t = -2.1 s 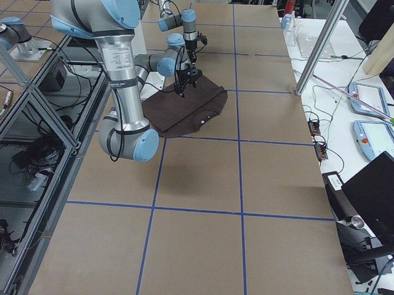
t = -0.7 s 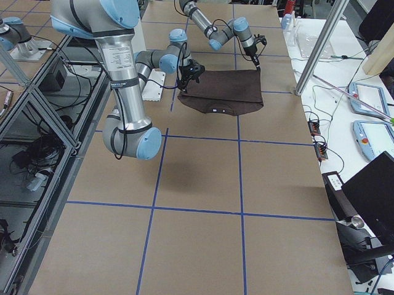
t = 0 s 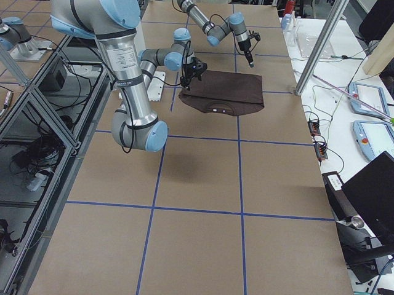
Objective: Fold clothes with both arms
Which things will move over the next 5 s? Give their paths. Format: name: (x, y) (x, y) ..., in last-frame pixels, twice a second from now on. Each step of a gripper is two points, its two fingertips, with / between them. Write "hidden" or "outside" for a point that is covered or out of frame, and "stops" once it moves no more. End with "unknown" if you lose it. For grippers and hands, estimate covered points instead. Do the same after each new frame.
robot's left gripper: (251, 65)/(253, 68) (242, 63)/(243, 65) (238, 62)/(239, 63) stops
robot's right gripper: (199, 81)/(189, 90) (196, 84)/(188, 93) (192, 87)/(187, 95) (187, 88)/(183, 97) (186, 87)/(181, 96) (186, 92)/(182, 100) (184, 102)/(181, 111) (187, 96)/(182, 105) stops

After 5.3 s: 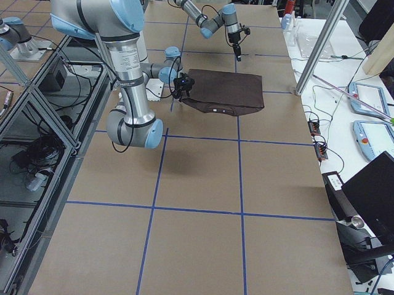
robot's left gripper: (238, 60)/(239, 62) (238, 60)/(239, 61) (238, 60)/(239, 61) (237, 59)/(238, 61) (233, 60)/(235, 61) (211, 67)/(213, 68) (199, 68)/(200, 70) (193, 69)/(195, 71) (190, 70)/(191, 72) (188, 71)/(189, 72) (188, 71)/(188, 71)

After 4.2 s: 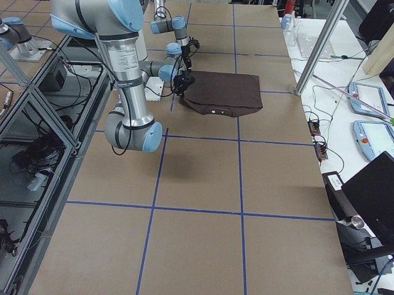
robot's left gripper: (188, 70)/(190, 72) (188, 71)/(189, 72) (185, 70)/(185, 70) (172, 62)/(172, 62) (184, 56)/(184, 56) (211, 54)/(211, 54) (231, 62)/(231, 62) (244, 53)/(246, 56) (237, 56)/(240, 59) (222, 70)/(223, 72) (224, 76)/(224, 76)
robot's right gripper: (183, 97)/(182, 97) (183, 97)/(182, 97) (182, 96)/(182, 96) (176, 87)/(175, 87) (192, 80)/(191, 80) (217, 82)/(217, 82) (244, 91)/(242, 92) (264, 86)/(255, 95) (256, 87)/(247, 97) (254, 86)/(245, 97) (252, 87)/(243, 97)

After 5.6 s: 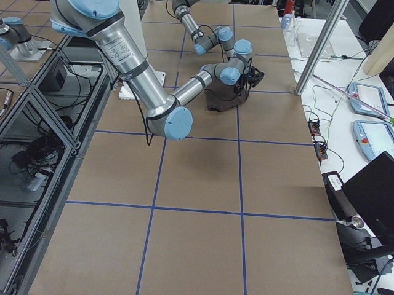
robot's left gripper: (240, 78)/(240, 78) (257, 69)/(257, 69) (251, 52)/(251, 52) (251, 14)/(251, 15) outside outside outside stops
robot's right gripper: (249, 85)/(240, 96) (247, 83)/(237, 94) (243, 102)/(234, 113) (237, 149)/(233, 166) (225, 176)/(224, 198) (219, 178)/(219, 200) (216, 178)/(217, 199) (215, 178)/(216, 198) (214, 176)/(215, 197) (212, 173)/(213, 194) (211, 173)/(213, 193)

